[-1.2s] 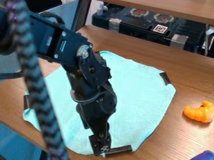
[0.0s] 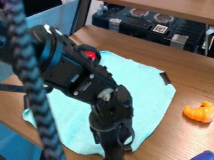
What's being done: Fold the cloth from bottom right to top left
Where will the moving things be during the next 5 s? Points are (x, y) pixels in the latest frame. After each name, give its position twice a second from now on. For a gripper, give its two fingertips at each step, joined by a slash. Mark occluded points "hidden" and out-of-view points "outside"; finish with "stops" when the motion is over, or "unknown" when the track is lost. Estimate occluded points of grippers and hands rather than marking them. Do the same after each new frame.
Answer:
light blue cloth: (102, 102) (102, 102) (102, 103) (98, 101) (94, 97) (92, 93) (93, 88) (94, 82) (94, 77) (95, 72) (95, 66)
black robot gripper: (118, 159)/(110, 159) (127, 159)/(119, 159) (125, 159)/(120, 159) (118, 150)/(114, 147) (106, 129)/(101, 124) (91, 106)/(87, 102) (82, 83)/(82, 78) (86, 69)/(85, 66) (90, 56)/(87, 53) (94, 49)/(91, 47) (93, 41)/(89, 39)

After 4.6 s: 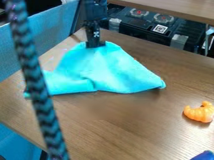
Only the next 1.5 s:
light blue cloth: (97, 71) (94, 67) (93, 68) (92, 70)
black robot gripper: (96, 47)/(92, 45) (93, 42)/(89, 40) (94, 47)/(88, 45) (95, 52)/(87, 49)

